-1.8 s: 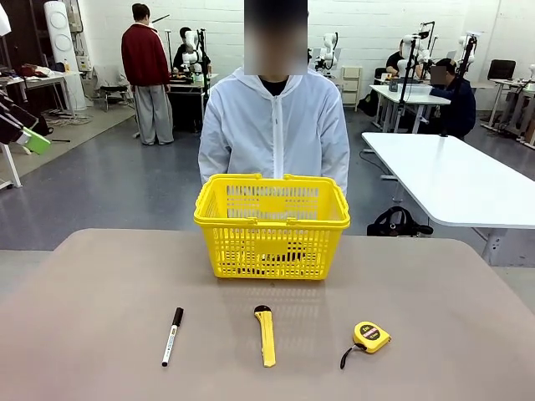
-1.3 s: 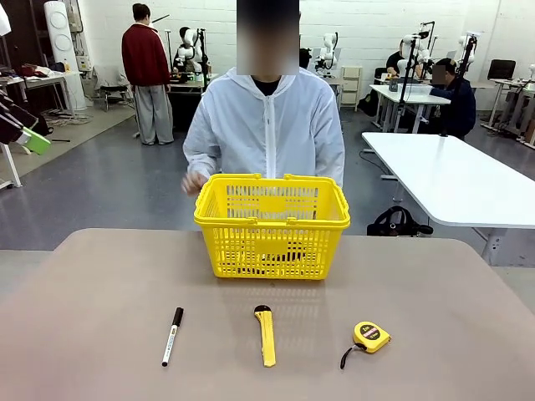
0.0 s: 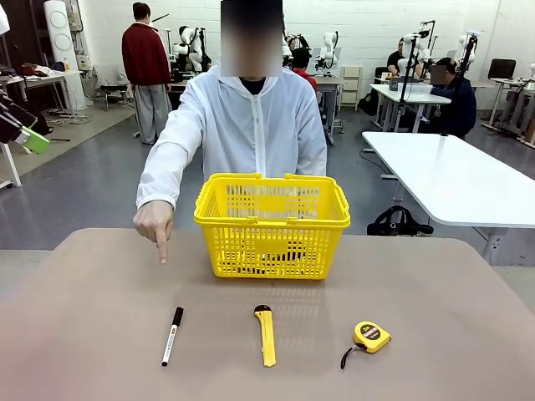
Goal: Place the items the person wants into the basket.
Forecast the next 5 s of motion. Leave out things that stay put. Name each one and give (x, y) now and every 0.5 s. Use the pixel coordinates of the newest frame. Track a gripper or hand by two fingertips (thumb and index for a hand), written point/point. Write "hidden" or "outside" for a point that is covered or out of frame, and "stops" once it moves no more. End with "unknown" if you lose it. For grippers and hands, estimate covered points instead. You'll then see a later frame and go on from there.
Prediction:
person's pointing hand: (168, 238)/(163, 262) (168, 240)/(163, 265) (171, 238)/(167, 263) (176, 234)/(171, 259) (176, 235)/(170, 260) (174, 236)/(170, 260) (176, 236)/(170, 261) (178, 236)/(171, 261) (182, 230)/(174, 245) (186, 221)/(179, 221) outside
robot's left gripper: (44, 148)/(34, 126) (47, 150)/(36, 127) (149, 249)/(125, 224) (172, 281)/(134, 259) (169, 282)/(130, 261) (170, 307)/(125, 292) (188, 314)/(140, 308) (187, 324)/(142, 322) (185, 331)/(141, 332) (191, 337)/(147, 338) (172, 345)/(166, 345)

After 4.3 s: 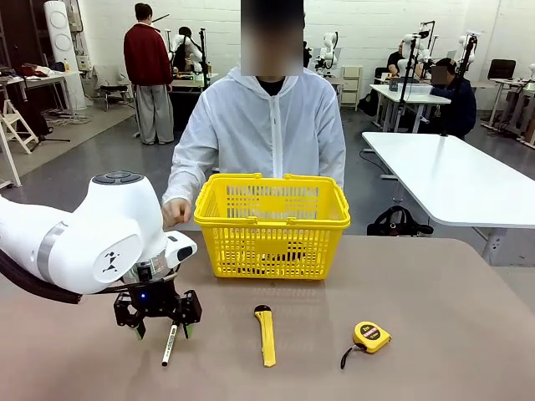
white marker with black cap: (172, 337) (172, 337) (172, 337) (169, 337) (154, 282) (136, 215) (183, 189) (239, 185) (260, 199) (261, 202) (264, 210)
robot's left gripper: (189, 335)/(146, 336) (184, 342)/(155, 342) (177, 346)/(159, 345) (171, 346)/(166, 346) (171, 343)/(166, 342) (134, 231)/(128, 229) (184, 189)/(180, 187) (242, 197)/(238, 195) (255, 203)/(252, 201) (254, 203)/(252, 201) (257, 216)/(254, 213)

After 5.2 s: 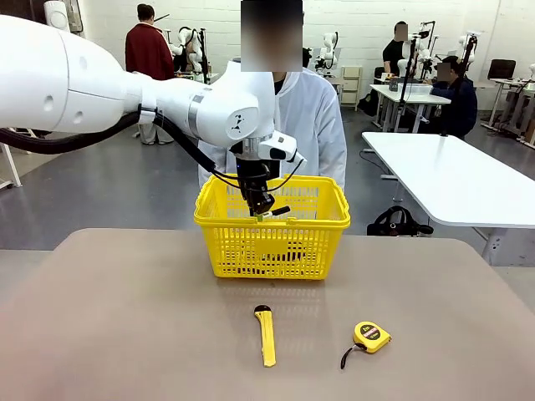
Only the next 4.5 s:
white marker with black cap: (266, 216) (262, 240) (266, 259) stops
robot's left gripper: (258, 222)/(256, 219) (265, 230)/(253, 215) (265, 230)/(253, 216) (266, 221)/(250, 203) (212, 185)/(191, 164) (121, 202)/(96, 180) (97, 156)/(71, 140) (67, 141)/(45, 132) (68, 150)/(45, 141) (67, 148)/(44, 138)

